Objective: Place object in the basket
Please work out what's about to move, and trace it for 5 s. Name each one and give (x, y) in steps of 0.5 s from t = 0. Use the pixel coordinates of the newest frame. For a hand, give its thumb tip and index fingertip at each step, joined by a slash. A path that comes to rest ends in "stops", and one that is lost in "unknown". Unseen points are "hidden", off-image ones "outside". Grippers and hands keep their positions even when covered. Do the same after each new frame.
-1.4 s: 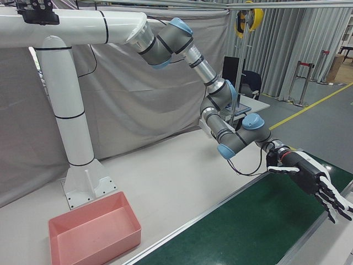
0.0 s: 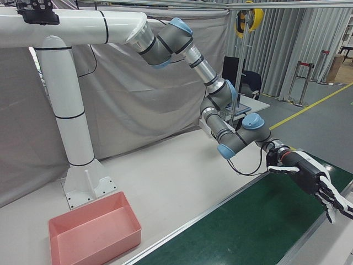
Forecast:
five-fingered robot hand: (268, 168)/(332, 222) (268, 168)/(333, 223) (268, 168)/(333, 223) (263, 172)/(330, 230) (254, 181)/(321, 244) (244, 190)/(312, 257) (232, 197)/(299, 264) (219, 204)/(279, 264) (206, 210)/(258, 264) (212, 208)/(268, 264) (219, 206)/(277, 264)

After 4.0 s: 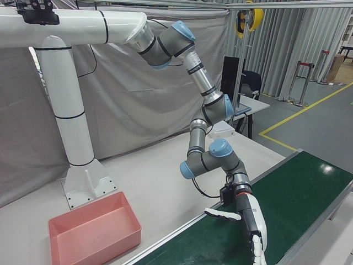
clear bottle with yellow cap: hidden hidden hidden hidden hidden (161, 264) (173, 262) (184, 259) (195, 256) (204, 253) (210, 252)
five-fingered robot hand: (205, 210)/(257, 264) (213, 208)/(268, 264) (219, 206)/(278, 264) (219, 207)/(279, 264) (217, 208)/(276, 264) (214, 209)/(273, 264) (209, 211)/(269, 264) (205, 212)/(264, 264) (196, 218)/(252, 264) (187, 226)/(239, 264) (183, 232)/(228, 264)

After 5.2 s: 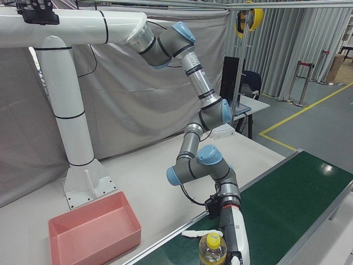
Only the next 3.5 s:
clear bottle with yellow cap: (212, 252) (206, 248) (168, 250) (121, 235) (74, 219) (71, 213) (87, 210) (99, 209)
five-fingered robot hand: (182, 234)/(224, 264) (186, 250)/(194, 263) (151, 249)/(159, 264) (111, 228)/(110, 250) (71, 207)/(61, 234) (70, 197)/(54, 231) (84, 190)/(63, 233) (95, 185)/(71, 235)

